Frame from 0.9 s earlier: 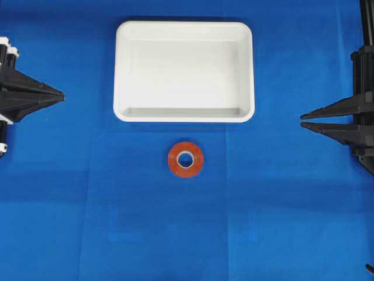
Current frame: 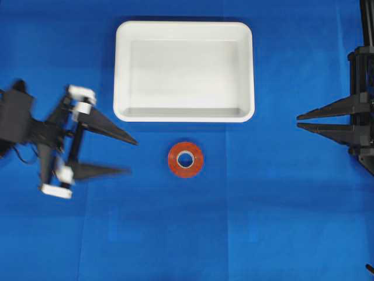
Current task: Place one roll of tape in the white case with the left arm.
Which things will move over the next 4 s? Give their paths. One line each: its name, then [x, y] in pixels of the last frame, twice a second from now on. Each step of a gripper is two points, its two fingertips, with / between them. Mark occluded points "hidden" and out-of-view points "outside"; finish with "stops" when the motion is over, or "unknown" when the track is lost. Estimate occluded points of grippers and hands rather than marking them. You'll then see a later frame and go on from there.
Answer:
red tape roll: [185, 159] [185, 159] [185, 159] [185, 159] [185, 159] [181, 113] [177, 77] [177, 81] [177, 81]
robot's left gripper: [136, 141]/[128, 172] [179, 160]/[171, 203] [186, 161]/[184, 200] [186, 157]/[186, 193] [180, 167]/[180, 180] [183, 115]/[183, 128] [180, 83]/[181, 95] [179, 72]/[182, 104] [167, 60]/[170, 95]
robot's right gripper: [304, 107]/[304, 106] [300, 109]/[300, 108] [298, 110]/[298, 110] [296, 111]/[296, 111] [294, 111]/[294, 111] [294, 112]/[294, 111] [292, 113]/[292, 112] stops

